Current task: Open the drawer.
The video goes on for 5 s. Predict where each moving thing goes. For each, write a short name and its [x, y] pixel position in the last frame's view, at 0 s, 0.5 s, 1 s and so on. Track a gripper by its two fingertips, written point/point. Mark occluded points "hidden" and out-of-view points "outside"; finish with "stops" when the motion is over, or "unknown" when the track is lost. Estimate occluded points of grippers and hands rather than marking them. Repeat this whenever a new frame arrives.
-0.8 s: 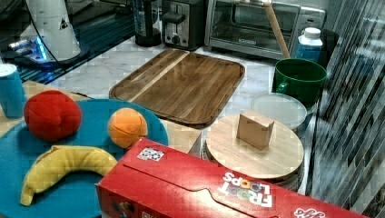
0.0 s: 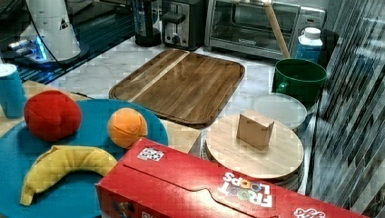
black robot gripper: outside outside outside [115, 34]/[150, 29] [110, 55]/[147, 47] [112, 79]/[148, 67] [116, 98]/[149, 85] [115, 109]/[148, 97] [113, 120]/[147, 109] [113, 115]/[146, 103] [121, 108]/[152, 95]

